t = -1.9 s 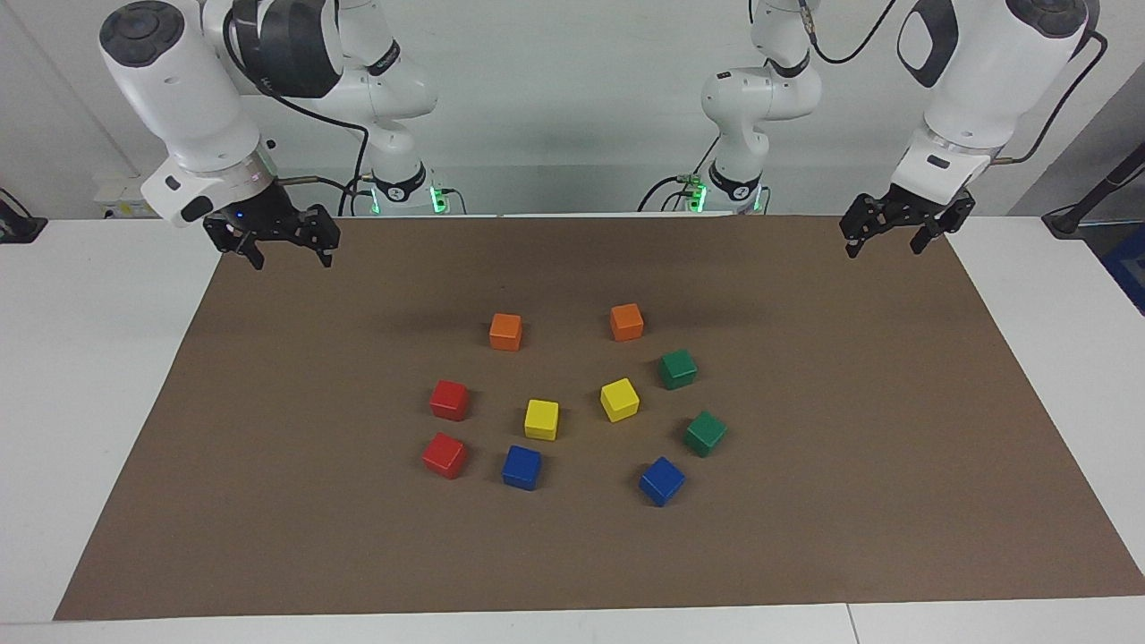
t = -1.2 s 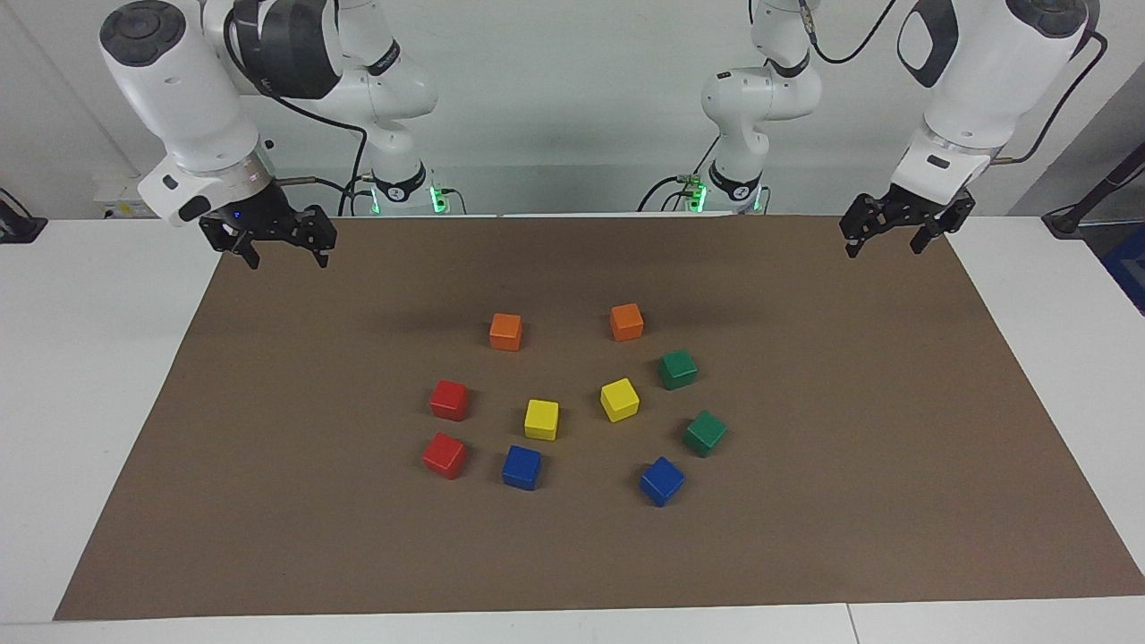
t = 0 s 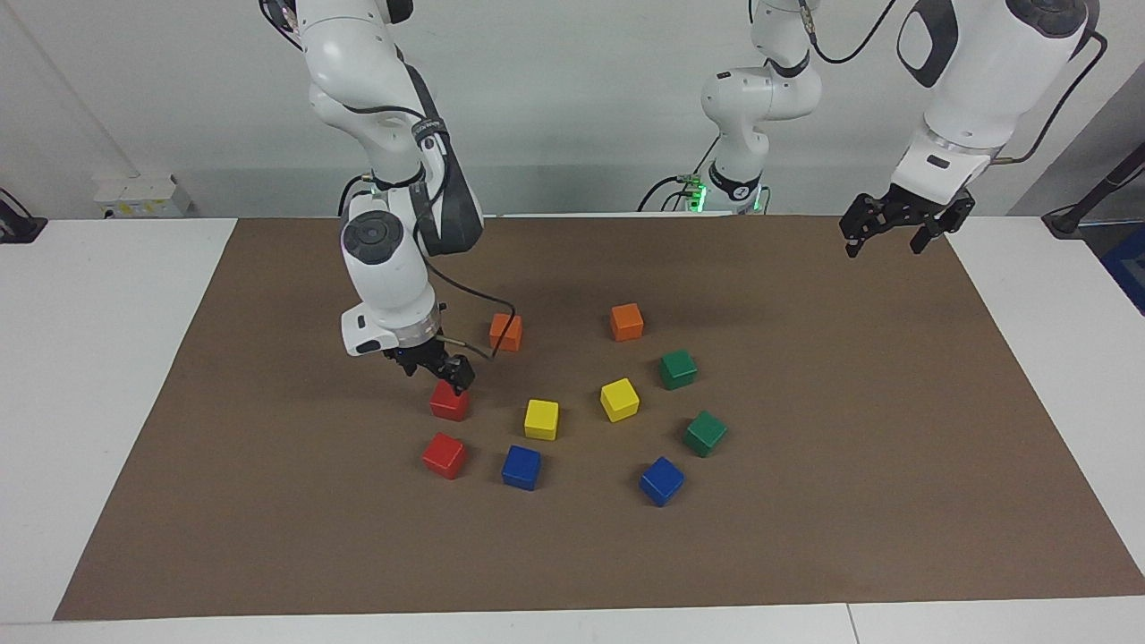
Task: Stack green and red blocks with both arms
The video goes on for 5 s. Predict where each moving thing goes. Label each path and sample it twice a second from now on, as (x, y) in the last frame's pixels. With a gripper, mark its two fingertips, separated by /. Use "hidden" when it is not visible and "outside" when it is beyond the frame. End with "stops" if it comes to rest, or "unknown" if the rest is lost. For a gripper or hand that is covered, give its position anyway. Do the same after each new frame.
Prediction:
red block: (449, 401) (449, 401) (449, 401) (449, 401) (343, 374) (297, 375) (294, 388) stops
robot's left gripper: (856, 252)/(915, 247) (856, 252)/(915, 247) (856, 252)/(915, 247) (856, 252)/(915, 247) (856, 252)/(915, 247) (854, 253)/(914, 247) (753, 301)/(803, 290) (677, 356)/(724, 344) (648, 382)/(691, 368) (653, 384)/(695, 369) (662, 387)/(704, 371)
robot's right gripper: (413, 373)/(457, 392) (427, 382)/(469, 400) (431, 391)/(470, 409) (439, 401)/(464, 411) (350, 375)/(379, 379) (265, 377)/(294, 376) (281, 394)/(310, 392) (273, 392)/(320, 388) (311, 387)/(367, 394) (397, 428)/(444, 449) (410, 446)/(456, 467)

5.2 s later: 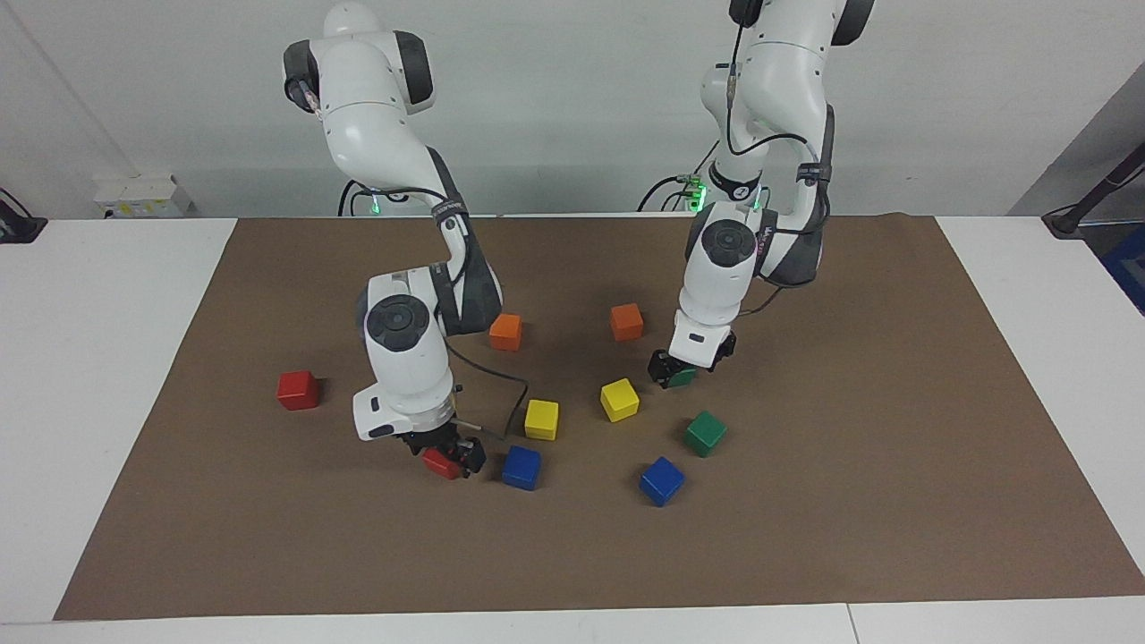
red block: (442, 458) (444, 458) (432, 450) (342, 407) (292, 383) (284, 379) stops
green block: (678, 368) (680, 368) (726, 363) (868, 377) (849, 389) (839, 394) stops
green block: (705, 433) (705, 433) (705, 433) (705, 433) (705, 433) (705, 433) (705, 433) (705, 433) (707, 432) (741, 421) (831, 391)
robot's left gripper: (666, 387)/(708, 371) (663, 385)/(704, 370) (712, 373)/(738, 366) (854, 384)/(883, 380) (831, 402)/(858, 399) (828, 400)/(876, 395) (734, 429)/(773, 400) (703, 462)/(737, 431) (686, 450)/(718, 421) (738, 427)/(761, 411) (861, 375)/(891, 372)
robot's right gripper: (418, 452)/(464, 473) (426, 462)/(464, 479) (432, 463)/(458, 474) (329, 417)/(362, 420) (274, 389)/(306, 386) (273, 394)/(305, 389) (270, 393)/(304, 389) (257, 390)/(312, 383) (243, 325)/(305, 316) (254, 275)/(318, 268) (259, 263)/(322, 257)

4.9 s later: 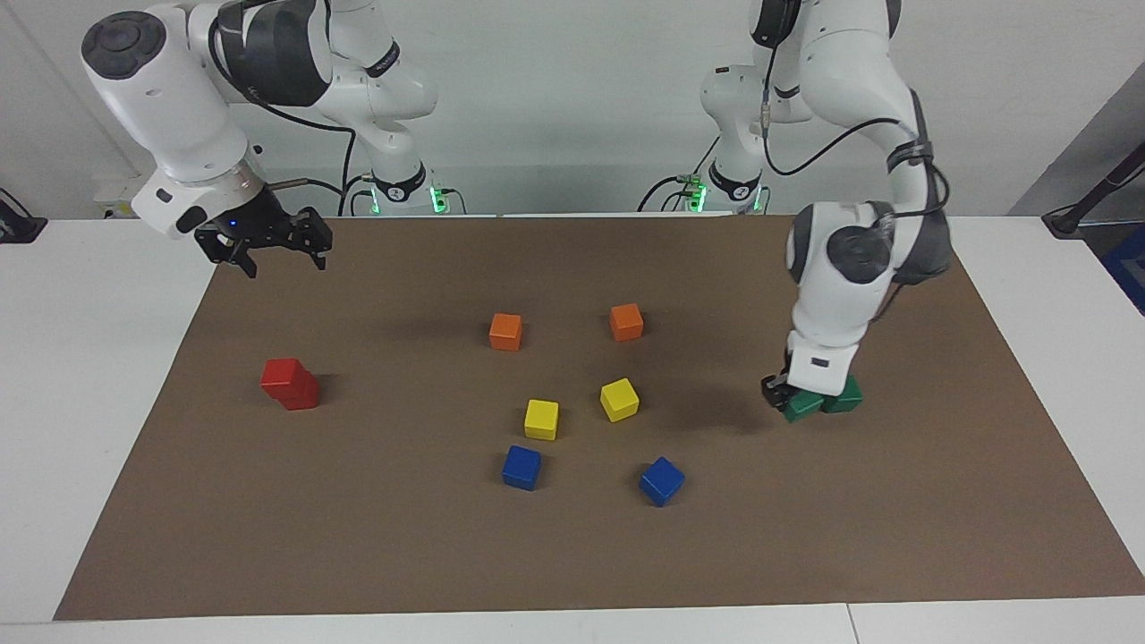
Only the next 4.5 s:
green block: (800, 401) (867, 380) (859, 381) stops
robot's left gripper: (848, 380)/(877, 373) (841, 382)/(871, 380) (841, 381)/(870, 380) (833, 376)/(877, 374) (864, 307)/(919, 303) (867, 274)/(924, 270) (878, 279)/(937, 275) (868, 274)/(928, 271) stops

